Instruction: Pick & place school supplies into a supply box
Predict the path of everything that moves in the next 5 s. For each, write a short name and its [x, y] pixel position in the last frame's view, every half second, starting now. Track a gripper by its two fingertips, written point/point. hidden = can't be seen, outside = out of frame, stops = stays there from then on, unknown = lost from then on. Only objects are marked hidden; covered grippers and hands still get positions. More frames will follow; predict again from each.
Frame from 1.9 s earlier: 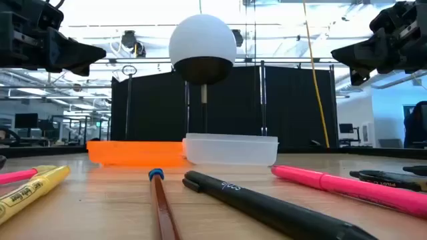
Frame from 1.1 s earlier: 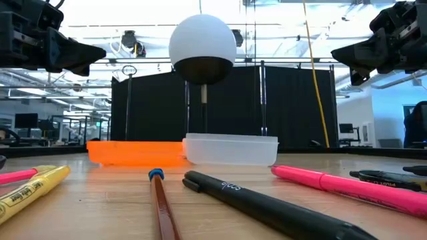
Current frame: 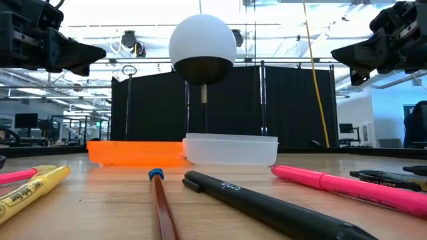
robot's left gripper: [105, 53]/[103, 52] [105, 53]/[103, 52] [105, 53]/[103, 52] [105, 53]/[103, 52] [105, 53]/[103, 52] [105, 53]/[103, 52] [105, 53]/[103, 52] [105, 52]/[103, 51] [105, 51]/[103, 49] [106, 51]/[103, 49] [104, 68]/[102, 65]

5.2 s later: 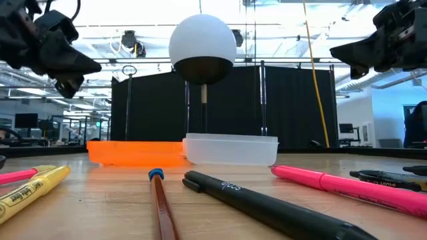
grey marker with black cap: [1, 162] [1, 162] [1, 162] [1, 162] [1, 162] [1, 162] [1, 162] [1, 162] hidden [10, 152] [56, 137]
robot's left gripper: [101, 66]/[100, 66] [113, 39]/[113, 39] [37, 97]/[37, 97] outside outside outside outside outside outside outside [71, 135]/[75, 135]

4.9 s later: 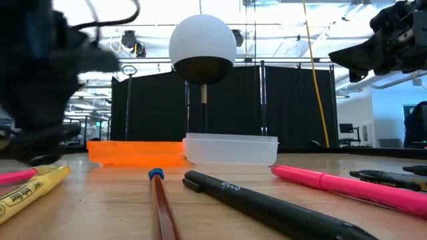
grey marker with black cap: [41, 139] [116, 129] [192, 119] [223, 122] [223, 129] [223, 145] [225, 157] stops
robot's left gripper: [49, 146]/[53, 147] [181, 68]/[184, 67] [235, 96]/[238, 94] [233, 123]/[236, 122] [231, 131]/[234, 130] [227, 143]/[230, 143] [223, 144]/[237, 141] [201, 37]/[204, 36] [120, 66]/[121, 66] [135, 44]/[135, 44] [108, 45]/[108, 45]

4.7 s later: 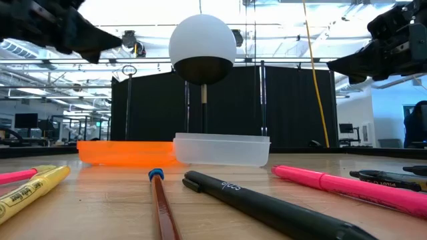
black Pilot pen: [394, 181] [394, 181] [394, 181] [394, 181] [394, 181] [394, 181] [394, 181] [394, 181] [394, 181] [394, 181] [402, 177]
robot's left gripper: [120, 38]/[120, 38] [107, 56]/[107, 56] [115, 52]/[114, 51] [111, 27]/[111, 26] [112, 30]/[112, 30] [113, 50]/[114, 49] [115, 51]/[115, 50] [115, 51]/[115, 50] [115, 52]/[115, 51] stops
robot's right gripper: [328, 70]/[328, 70] [329, 49]/[329, 49] [330, 35]/[330, 35] [326, 40]/[326, 40] [289, 33]/[289, 33] [282, 7]/[282, 7] outside [305, 119]/[312, 126] [311, 128]/[327, 136] [323, 191]/[337, 192] [352, 236]/[362, 232]

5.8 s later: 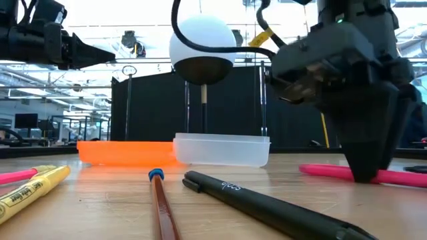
pink highlighter: [371, 175] [351, 173] [327, 165] [284, 133] [241, 100] [227, 128] [222, 140] [219, 153] stops
robot's left gripper: [115, 56]/[115, 56] [115, 56]/[115, 55] [115, 56]/[115, 55] [115, 56]/[115, 55] [115, 57]/[115, 57] [114, 63]/[115, 63] [114, 62]/[115, 62] [114, 62]/[115, 62] [115, 60]/[115, 60] [114, 63]/[114, 63] [114, 65]/[114, 65]
robot's right gripper: [372, 204]/[377, 198] [329, 204]/[333, 200] [321, 199]/[323, 198] [300, 125]/[302, 127] [224, 88]/[227, 90] [220, 124]/[222, 126] [216, 130]/[220, 133] [206, 113]/[214, 121] [237, 7]/[238, 9] [298, 27]/[298, 27] [312, 53]/[312, 53]

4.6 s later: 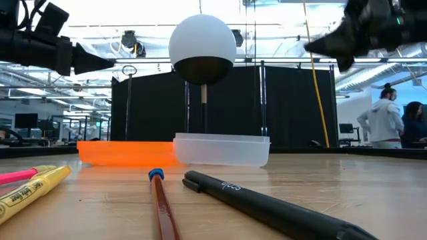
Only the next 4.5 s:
robot's left gripper: [114, 63]/[114, 64] [114, 71]/[114, 70] [102, 93]/[101, 90] [86, 77]/[86, 77] [37, 100]/[38, 99] [26, 125]/[27, 125] [42, 136]/[53, 135] [23, 162]/[38, 164] [15, 166]/[30, 167] [3, 165]/[18, 166]
robot's right gripper: [305, 41]/[305, 41] [312, 49]/[312, 49] [313, 49]/[313, 49] [313, 53]/[313, 53] [320, 34]/[320, 34] [338, 15]/[338, 15] [338, 19]/[338, 19] [338, 19]/[338, 19] [337, 23]/[337, 23] [337, 25]/[337, 25]

